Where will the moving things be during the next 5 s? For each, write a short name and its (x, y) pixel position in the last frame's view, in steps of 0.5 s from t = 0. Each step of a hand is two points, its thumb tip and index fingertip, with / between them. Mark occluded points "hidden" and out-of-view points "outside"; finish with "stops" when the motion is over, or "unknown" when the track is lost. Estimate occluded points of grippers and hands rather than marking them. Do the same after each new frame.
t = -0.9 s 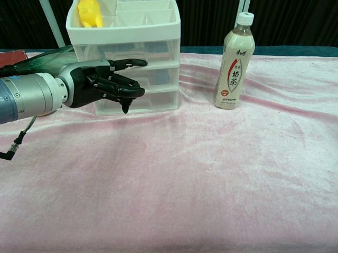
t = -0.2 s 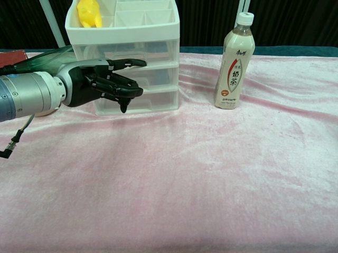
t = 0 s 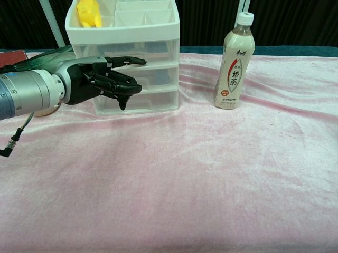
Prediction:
translucent plastic drawer: (127, 50) (127, 50) (127, 50) (129, 52) (130, 54) (132, 57) (133, 60) (133, 62) (134, 66) stops
black five-fingered robot hand: (141, 88)/(145, 62) (142, 89)/(146, 63) (143, 94)/(146, 63) (145, 99)/(148, 66) (146, 105)/(150, 70) (147, 112)/(153, 75) (148, 119)/(156, 78) (147, 124)/(157, 81) (146, 135)/(159, 90) (142, 143)/(160, 93) (89, 157)/(126, 102)

